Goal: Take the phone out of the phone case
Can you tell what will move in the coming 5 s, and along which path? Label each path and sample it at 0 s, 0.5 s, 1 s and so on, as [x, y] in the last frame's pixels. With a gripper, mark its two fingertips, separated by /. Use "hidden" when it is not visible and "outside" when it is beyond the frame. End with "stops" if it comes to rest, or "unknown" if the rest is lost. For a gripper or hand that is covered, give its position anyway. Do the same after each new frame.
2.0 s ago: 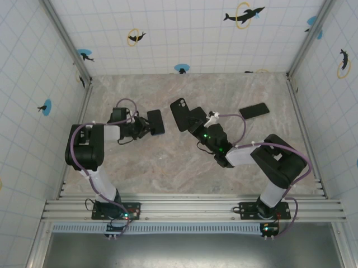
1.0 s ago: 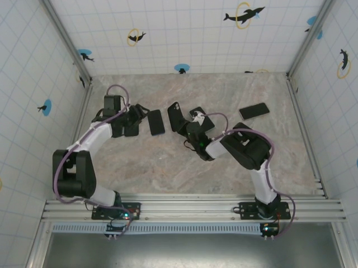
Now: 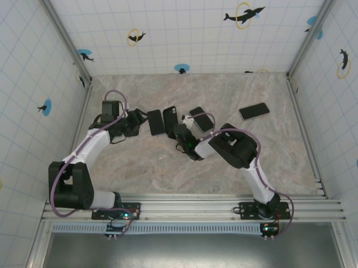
robot's left gripper: [140, 126]/[149, 116] [140, 127]/[150, 116] [141, 125]/[151, 115] [142, 124]/[152, 114] [142, 125]/[152, 114] [142, 125]/[152, 114] [142, 125]/[152, 114] [142, 123]/[153, 112] [151, 121]/[162, 111] [155, 121]/[165, 110] [156, 121]/[166, 110]
robot's right gripper: [170, 123]/[175, 125] [171, 127]/[178, 127] [173, 129]/[181, 127] [178, 127]/[179, 127] [177, 126]/[177, 126] [176, 126]/[177, 125] [172, 126]/[176, 125] [172, 122]/[187, 119] [199, 121]/[215, 114] [196, 123]/[209, 116] [197, 125]/[208, 119]

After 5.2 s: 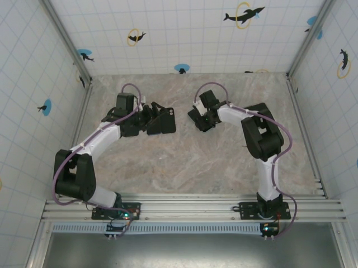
black phone with silver edge: [201, 119] [207, 119] [204, 118] [200, 116] [197, 114] [199, 102] [202, 93] [203, 89] stops
light blue phone case: [201, 120] [207, 120] [204, 118] [200, 117] [197, 115] [199, 102] [201, 93] [202, 89] [202, 88] stops
robot's left gripper: [156, 121]/[166, 110] [162, 121]/[173, 111] [183, 115]/[193, 108] [191, 107]/[194, 105] [193, 107]/[194, 106] [195, 94]/[196, 94] [199, 84]/[199, 83] [199, 81]/[199, 80] stops
robot's right gripper: [197, 125]/[208, 119] [201, 125]/[213, 121] [191, 120]/[203, 118] [191, 117]/[202, 115] [191, 119]/[203, 118] [204, 116]/[210, 118] [205, 109]/[206, 111] [205, 108]/[205, 109] [204, 106]/[204, 107] stops

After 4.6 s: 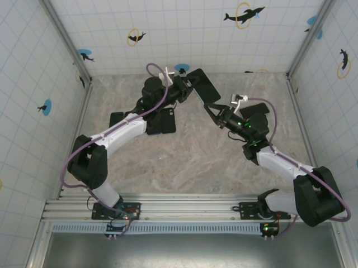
black phone with silver edge: [204, 87] [204, 86] [204, 89] [197, 96] [194, 103] [192, 106] [192, 106] [191, 106] [190, 104] [191, 101] [192, 99]
light blue phone case: [203, 87] [204, 87] [204, 90] [197, 96] [194, 103] [192, 105] [192, 105] [192, 105] [191, 104] [191, 101] [192, 99]
robot's left gripper: [199, 80]/[199, 78] [199, 78]/[199, 77] [200, 82]/[200, 81] [196, 85]/[197, 85] [193, 95]/[193, 96] [193, 97]/[193, 98] [193, 97]/[193, 98] [193, 97]/[193, 98] [193, 96]/[193, 97] [193, 92]/[193, 93] [193, 90]/[193, 91]
robot's right gripper: [205, 104]/[205, 105] [205, 105]/[205, 105] [205, 111]/[206, 111] [207, 123]/[211, 117] [200, 127]/[201, 119] [194, 124]/[194, 119] [194, 125]/[194, 120] [194, 125]/[194, 122] [193, 123]/[193, 121] [194, 114]/[195, 112] [195, 114]/[197, 109]

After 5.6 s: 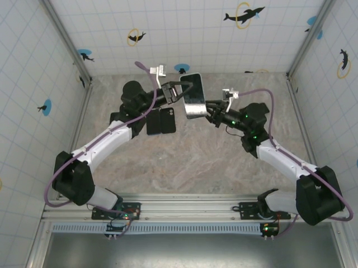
black phone with silver edge: [194, 96] [192, 94] [191, 92] [191, 90] [195, 87] [200, 85] [198, 85] [197, 86] [199, 86] [203, 87] [199, 91]
light blue phone case: [194, 96] [193, 95] [192, 93] [192, 92] [196, 89] [200, 87] [199, 88] [197, 88] [199, 90] [203, 92] [210, 98]
robot's left gripper: [193, 85]/[193, 85] [185, 80]/[185, 79] [185, 83]/[185, 81] [185, 86]/[186, 78] [186, 101]/[188, 90] [199, 107]/[200, 97] [199, 103]/[199, 96] [198, 105]/[198, 98] [195, 101]/[195, 96] [199, 96]/[199, 95] [204, 94]/[204, 93]
robot's right gripper: [197, 106]/[199, 103] [193, 101]/[193, 102] [194, 100]/[194, 101] [196, 98]/[196, 99] [203, 92]/[203, 93] [202, 94]/[202, 94] [200, 95]/[200, 95] [199, 95]/[199, 96] [198, 99]/[198, 100] [203, 102]/[203, 102] [209, 109]/[210, 110]

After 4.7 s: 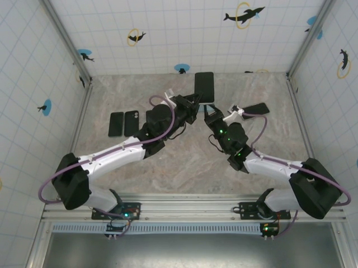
black phone with silver edge: [204, 88] [196, 94] [190, 107] [189, 110] [190, 113] [192, 115] [192, 118] stops
light blue phone case: [205, 93] [213, 102] [219, 108] [223, 111] [223, 112] [223, 114] [223, 116] [223, 118] [222, 122] [217, 120] [212, 118]
robot's left gripper: [202, 94]/[202, 93] [194, 100]/[194, 99] [188, 111]/[188, 110] [187, 114]/[188, 113] [189, 122]/[189, 121] [191, 119]/[191, 118] [189, 126]/[191, 120] [187, 130]/[190, 121] [187, 132]/[190, 122] [185, 132]/[188, 121] [182, 121]/[189, 109]
robot's right gripper: [206, 102]/[206, 103] [213, 109]/[214, 110] [220, 115]/[221, 116] [223, 118]/[224, 119] [223, 120]/[224, 120] [223, 121]/[223, 122] [224, 122]/[224, 123] [223, 125]/[224, 126] [222, 127]/[223, 128] [217, 123]/[217, 124] [208, 119]/[209, 120]

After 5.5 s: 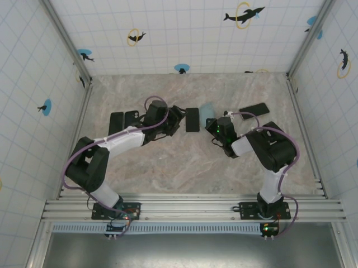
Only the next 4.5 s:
robot's left gripper: [179, 125]/[187, 112] [179, 125]/[186, 112] [179, 125]/[187, 112] [174, 120]/[187, 109] [172, 122]/[185, 112] [171, 121]/[185, 111] [172, 120]/[185, 110] [172, 121]/[185, 111] [173, 122]/[186, 112] [175, 119]/[187, 109]
robot's right gripper: [207, 119]/[209, 120] [205, 121]/[211, 126] [205, 123]/[216, 126] [222, 104]/[240, 107] [243, 102]/[259, 112] [244, 105]/[258, 116] [244, 106]/[257, 117] [245, 105]/[258, 117] [247, 107]/[256, 116] [241, 112]/[253, 119]

